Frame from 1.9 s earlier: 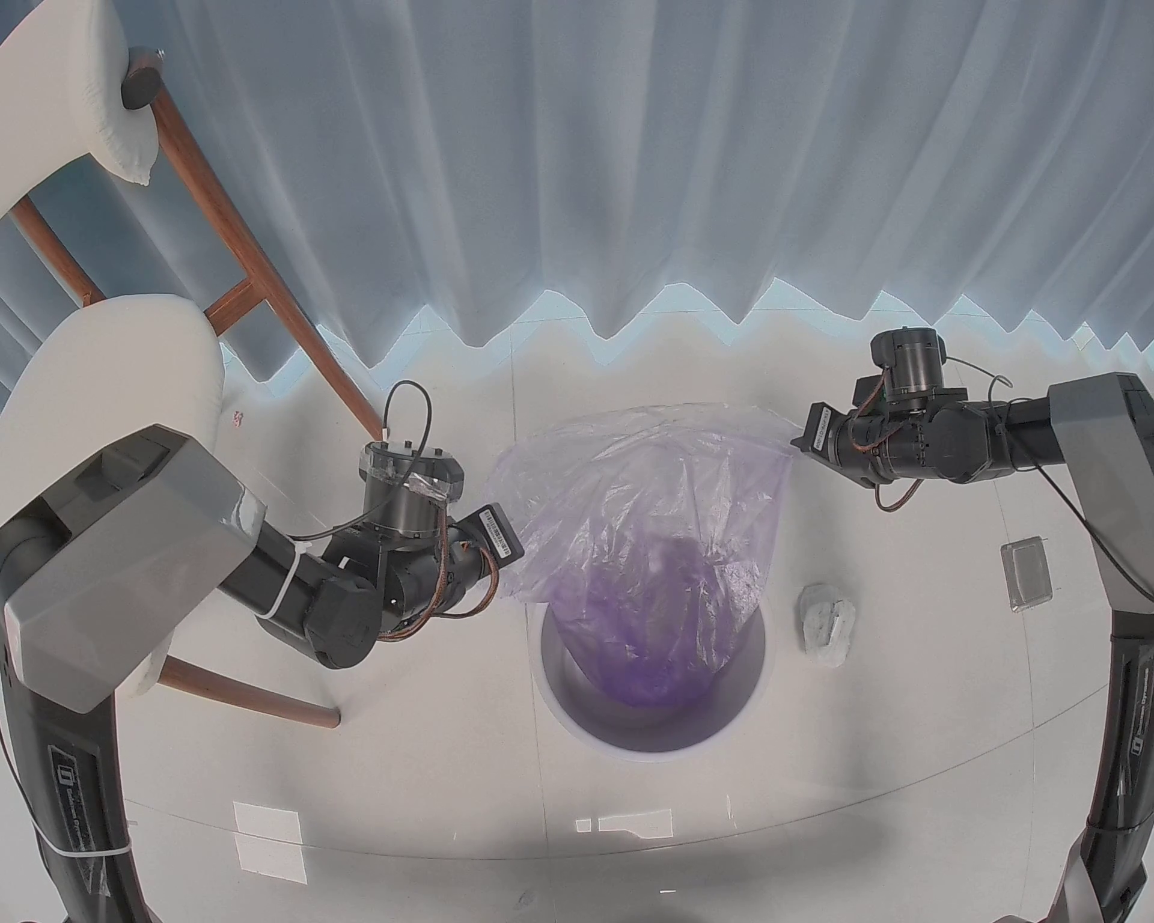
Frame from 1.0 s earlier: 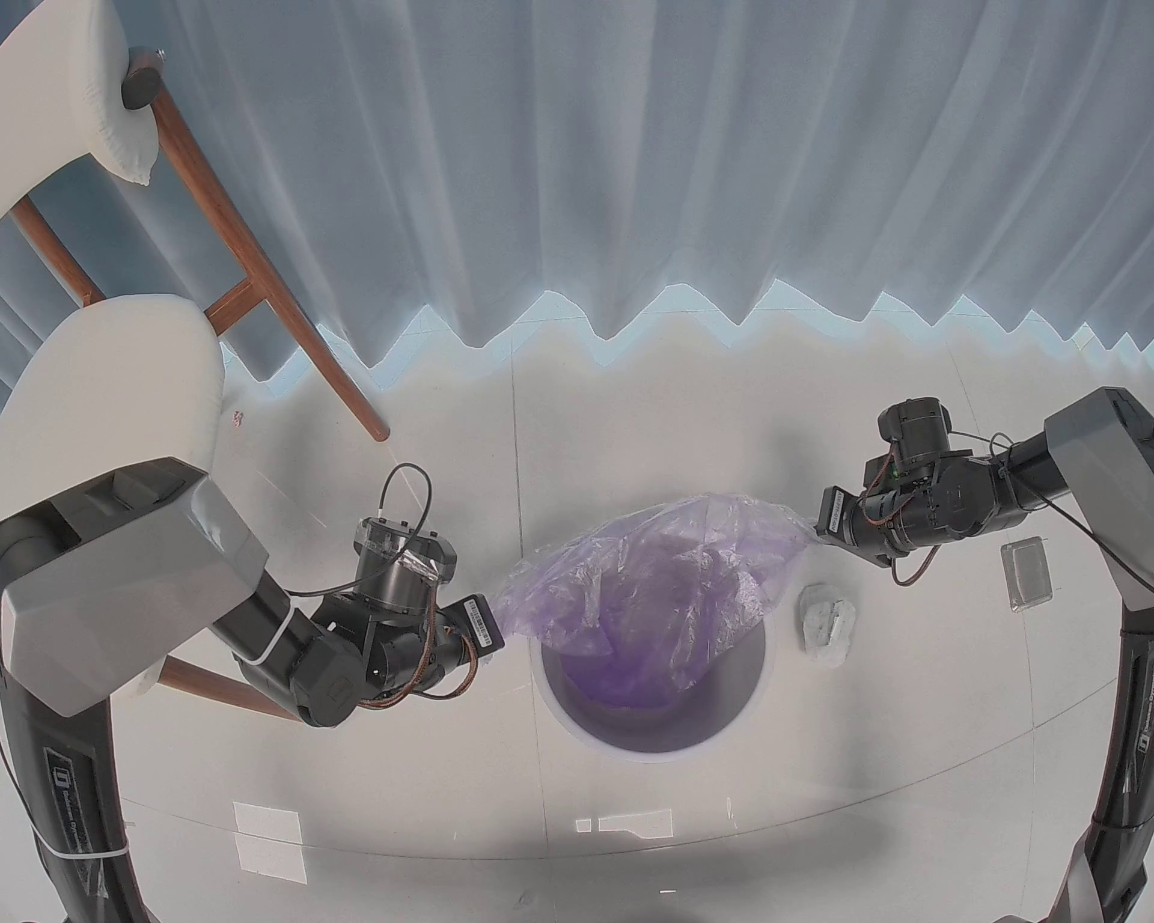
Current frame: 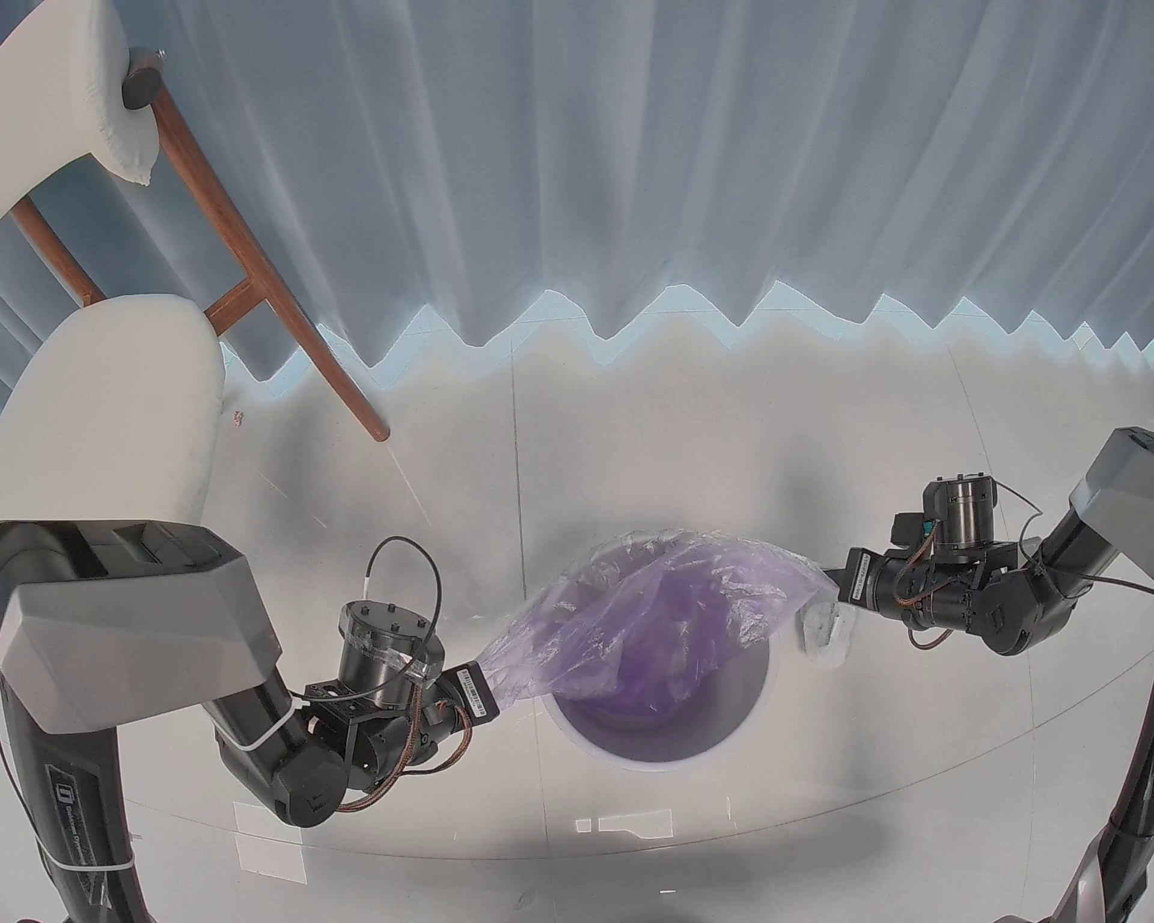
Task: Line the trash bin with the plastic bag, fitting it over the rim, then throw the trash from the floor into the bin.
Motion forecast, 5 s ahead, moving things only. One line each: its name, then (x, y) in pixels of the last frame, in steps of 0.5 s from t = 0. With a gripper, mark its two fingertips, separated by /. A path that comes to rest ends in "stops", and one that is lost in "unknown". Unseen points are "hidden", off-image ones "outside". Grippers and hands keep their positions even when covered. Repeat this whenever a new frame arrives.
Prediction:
purple plastic bag: (656, 622) (654, 623) (651, 624) (647, 624) (644, 626) (651, 644) (662, 660) (664, 669) stops
robot's left gripper: (474, 684)/(478, 682) (439, 701)/(492, 683) (407, 689)/(479, 658) (386, 695)/(435, 639) (369, 680)/(403, 614) (412, 730)/(452, 668) (461, 796)/(523, 752) (476, 806)/(544, 767) (493, 799)/(562, 760) (533, 796)/(608, 761) (567, 801)/(647, 767)
robot's right gripper: (825, 581)/(829, 582) (819, 578)/(858, 594) (830, 518)/(874, 577) (717, 530)/(772, 606) (692, 571)/(713, 594) (729, 713)/(734, 716) (761, 776)/(766, 777) (753, 795)/(757, 796) (737, 821)/(788, 827) (735, 763)/(802, 780) (823, 680)/(876, 714)

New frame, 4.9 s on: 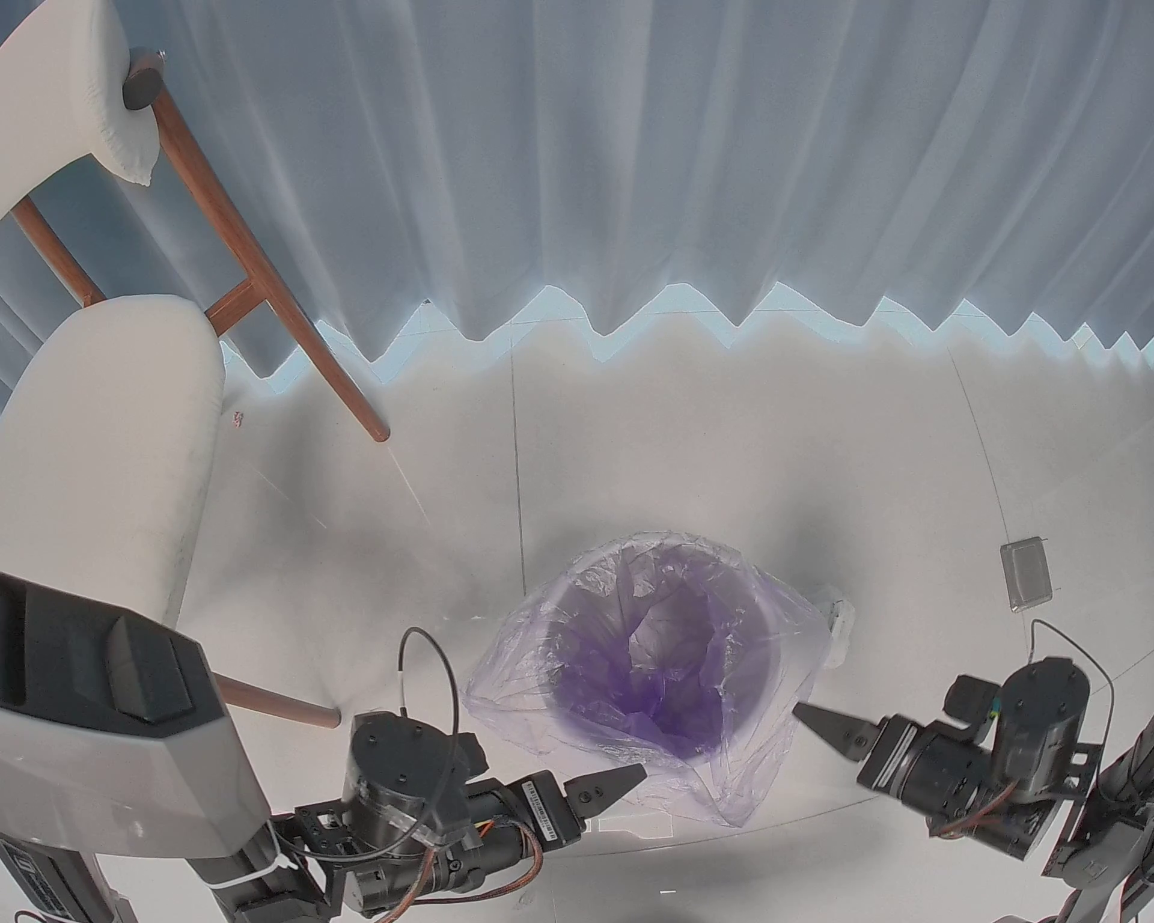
purple plastic bag: (658, 671) (658, 671) (658, 671) (662, 672) (658, 666) (654, 660) (652, 655) stops
robot's left gripper: (561, 806)/(640, 774) (575, 768)/(647, 728) (604, 752)/(608, 750) (617, 763)/(621, 761) (598, 786)/(603, 786) (568, 801)/(573, 802) (556, 759)/(561, 759) (512, 767)/(595, 775) (450, 821)/(547, 833) (423, 713)/(506, 700) (425, 699)/(500, 679)
robot's right gripper: (801, 714)/(859, 739) (859, 617)/(903, 664) (827, 646)/(882, 679) (783, 679)/(828, 701) (833, 712)/(837, 714) (814, 708)/(818, 710) (811, 683)/(815, 685) (792, 679)/(845, 703) (833, 708)/(890, 734) (852, 678)/(905, 711) (847, 670)/(899, 705)

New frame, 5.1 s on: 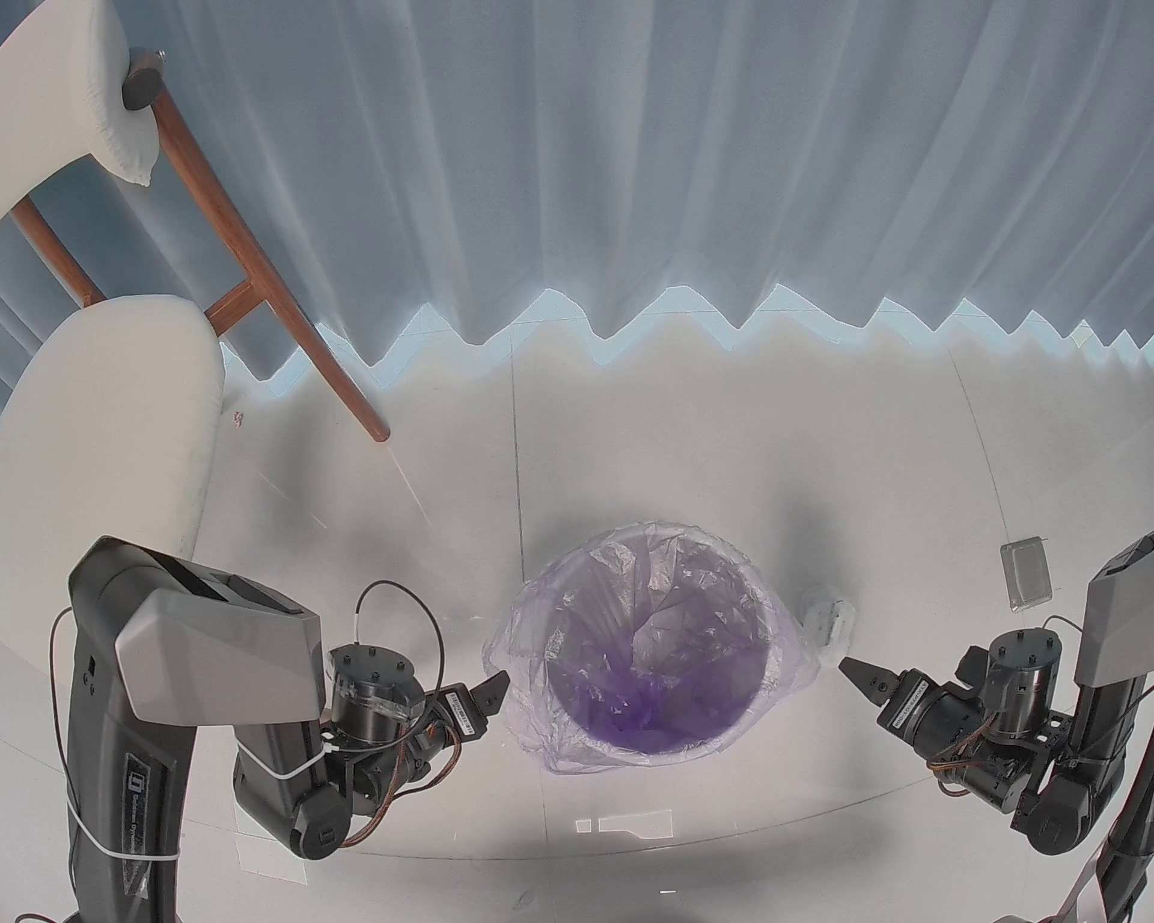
purple plastic bag: (647, 649) (655, 645) (660, 644) (651, 645) (650, 619) (650, 593) (649, 576) stops
round trash bin: (656, 645) (656, 645) (656, 645) (656, 645) (656, 618) (656, 590) (656, 573) stops
robot's left gripper: (429, 699)/(503, 678) (446, 682)/(520, 663) (447, 685)/(522, 666) (393, 736)/(477, 718) (344, 685)/(424, 660) (251, 647)/(308, 620) (123, 557)/(181, 546) (88, 638)/(160, 666) (73, 697)/(146, 739) (84, 762)/(164, 816) (75, 771)/(159, 832)
robot's right gripper: (847, 670)/(898, 705) (844, 676)/(896, 710) (841, 683)/(893, 719) (839, 690)/(892, 725) (867, 655)/(918, 695) (906, 595)/(955, 630) (816, 642)/(876, 664) (719, 707)/(791, 715) (667, 707)/(674, 707) (632, 692)/(636, 692) (621, 682)/(625, 682)

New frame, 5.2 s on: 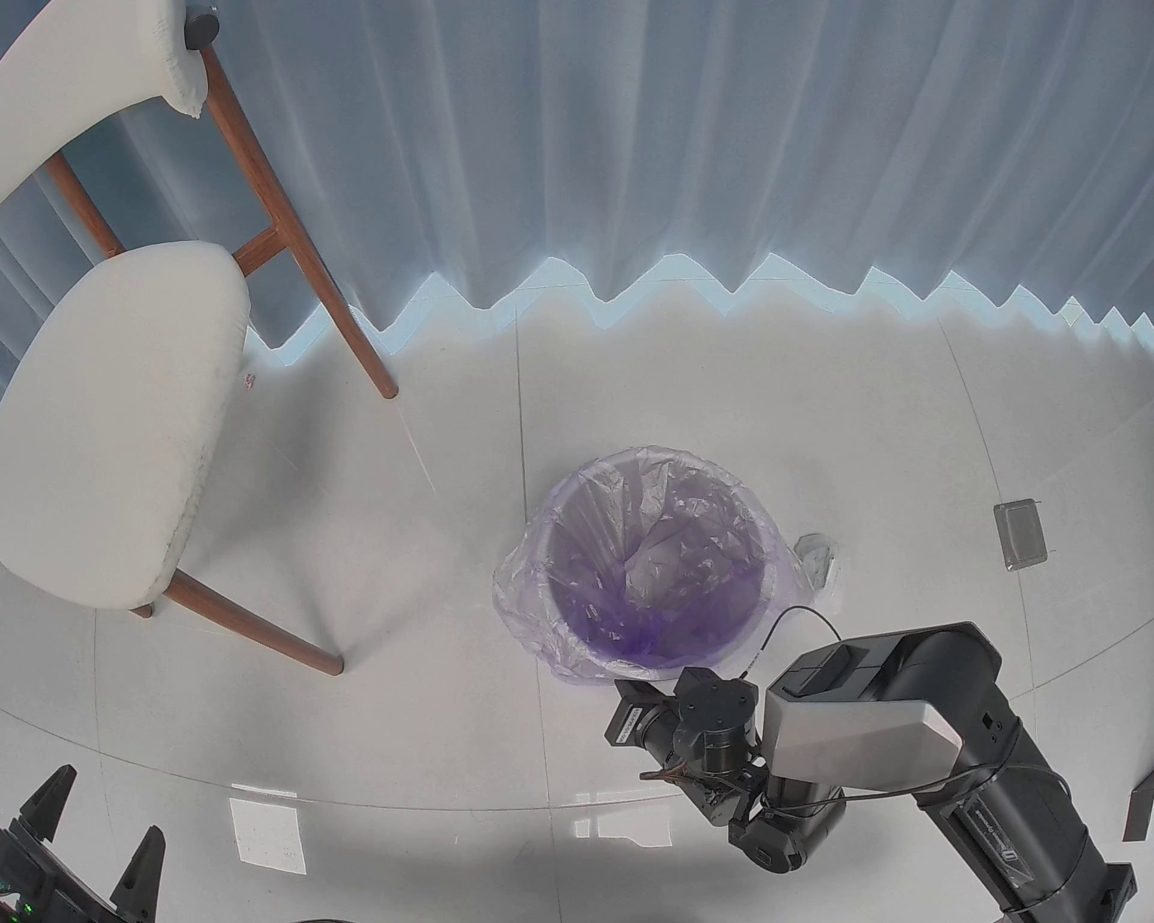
purple plastic bag: (649, 568) (647, 561) (645, 555) (644, 553) (644, 553) (644, 553) (645, 553) (646, 553) (648, 548) stops
round trash bin: (656, 564) (653, 555) (653, 550) (652, 548) (651, 548) (651, 548) (651, 548) (651, 548) (655, 543) stops
robot's left gripper: (74, 771)/(158, 832) (74, 771)/(157, 832) (76, 771)/(160, 835) (94, 764)/(173, 857) (182, 671)/(246, 706) (377, 696)/(462, 681) (490, 690)/(556, 652) (504, 688)/(568, 651) (516, 663)/(579, 626) (508, 676)/(573, 640) (497, 690)/(565, 653)
robot's right gripper: (623, 678)/(627, 678) (630, 700)/(634, 701) (618, 683)/(622, 684) (643, 647)/(647, 649) (806, 579)/(809, 582) (895, 578)/(897, 582) (922, 582)/(923, 586) (919, 591)/(921, 595) (918, 598)/(920, 601) (910, 611)/(912, 615) (906, 611)/(909, 615)

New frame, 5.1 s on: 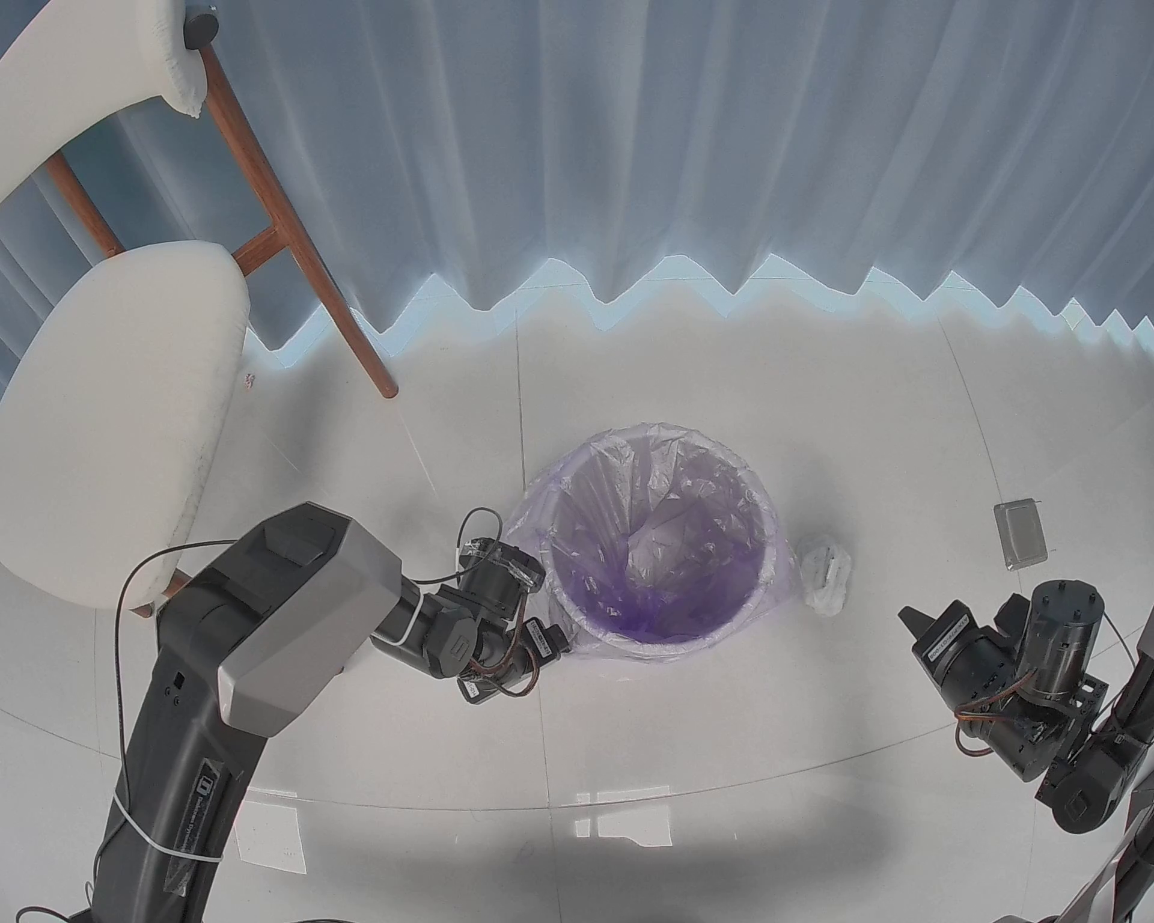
robot's left gripper: (499, 688)/(566, 650) (473, 709)/(548, 668) (405, 614)/(470, 555) (269, 547)/(310, 472) (246, 548)/(283, 471) (245, 556)/(285, 483) (242, 568)/(284, 499) (222, 586)/(260, 519) (147, 622)/(190, 571) (102, 648)/(137, 595) (89, 664)/(124, 610)
robot's right gripper: (905, 617)/(907, 620) (848, 656)/(851, 658) (753, 666)/(812, 690) (704, 636)/(765, 661) (704, 626)/(764, 653) (718, 647)/(780, 674) (725, 643)/(790, 669) (804, 642)/(875, 672) (960, 630)/(1018, 663) (943, 541)/(998, 591) (781, 543)/(843, 610)

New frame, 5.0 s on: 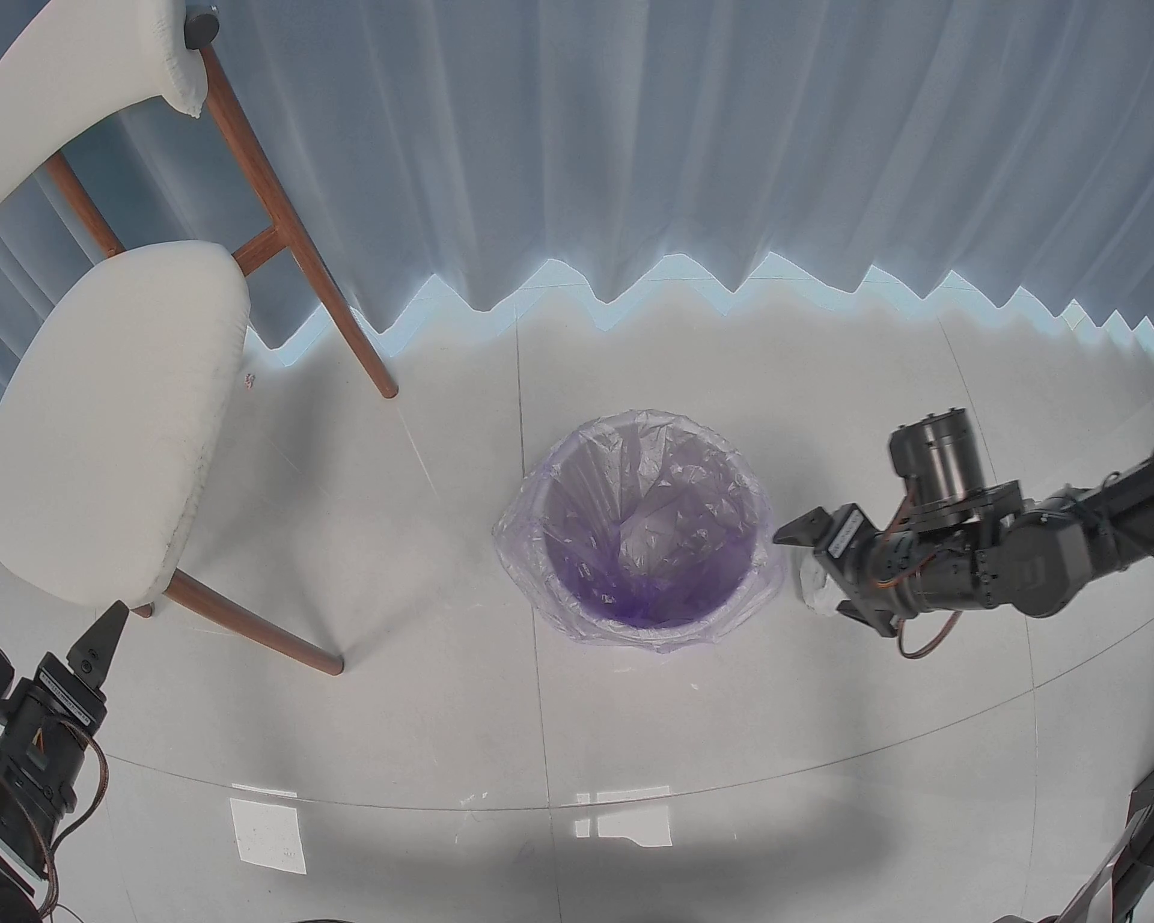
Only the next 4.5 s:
purple plastic bag: (642, 530) (641, 530) (638, 528) (642, 577) (651, 627) (686, 675) (738, 694) (705, 674) (664, 642) (665, 617)
round trash bin: (649, 528) (648, 527) (644, 523) (652, 572) (664, 623) (700, 676) (738, 699) (707, 680) (665, 651) (669, 617)
robot's left gripper: (89, 664)/(124, 610) (83, 673)/(118, 619) (86, 674)/(123, 621) (87, 675)/(125, 623) (87, 674)/(125, 622) (88, 674)/(125, 623) (91, 679)/(129, 627) (91, 679)/(130, 628) (96, 681)/(134, 632) (99, 680)/(142, 635)
robot's right gripper: (781, 543)/(843, 610) (705, 556)/(764, 624) (682, 603)/(695, 619) (732, 622)/(743, 627) (749, 603)/(757, 599) (753, 605)/(757, 596) (743, 608)/(746, 597) (707, 587)/(710, 576) (673, 561)/(676, 550) (645, 562)/(674, 486)

